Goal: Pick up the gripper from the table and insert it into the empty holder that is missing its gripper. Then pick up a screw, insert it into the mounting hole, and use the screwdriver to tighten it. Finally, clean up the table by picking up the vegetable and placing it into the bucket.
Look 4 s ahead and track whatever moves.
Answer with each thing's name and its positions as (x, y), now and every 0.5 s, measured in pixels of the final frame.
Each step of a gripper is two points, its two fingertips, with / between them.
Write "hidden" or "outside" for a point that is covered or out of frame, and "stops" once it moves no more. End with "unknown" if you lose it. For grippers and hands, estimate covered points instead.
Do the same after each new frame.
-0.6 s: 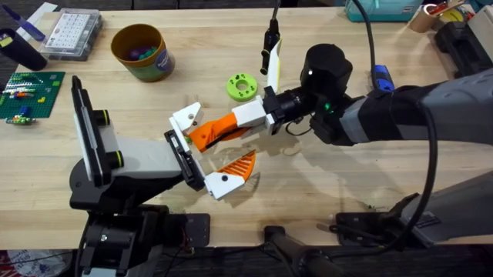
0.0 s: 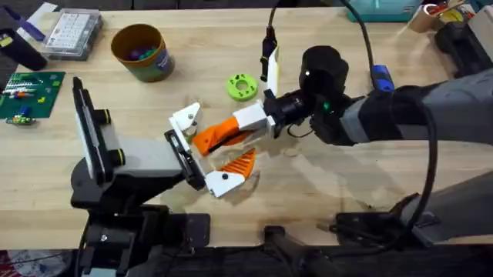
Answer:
orange gripper finger piece: (212, 137) (214, 135) (217, 133) (217, 131) (217, 128) (212, 125) (210, 123) (208, 121) (206, 120)
left gripper: (255, 148)/(199, 103) (257, 154)/(202, 105) (258, 159)/(206, 107) (260, 164)/(209, 108) (260, 165)/(210, 109) (258, 160)/(207, 109) (257, 156)/(205, 107) (257, 154)/(203, 106) (257, 151)/(201, 105)
right gripper: (207, 145)/(210, 152) (210, 144)/(214, 149) (213, 142)/(216, 147) (212, 140)/(216, 146) (210, 137)/(213, 142) (200, 132)/(203, 137) (197, 129)/(200, 135) (195, 128)/(199, 133) (194, 126)/(197, 132)

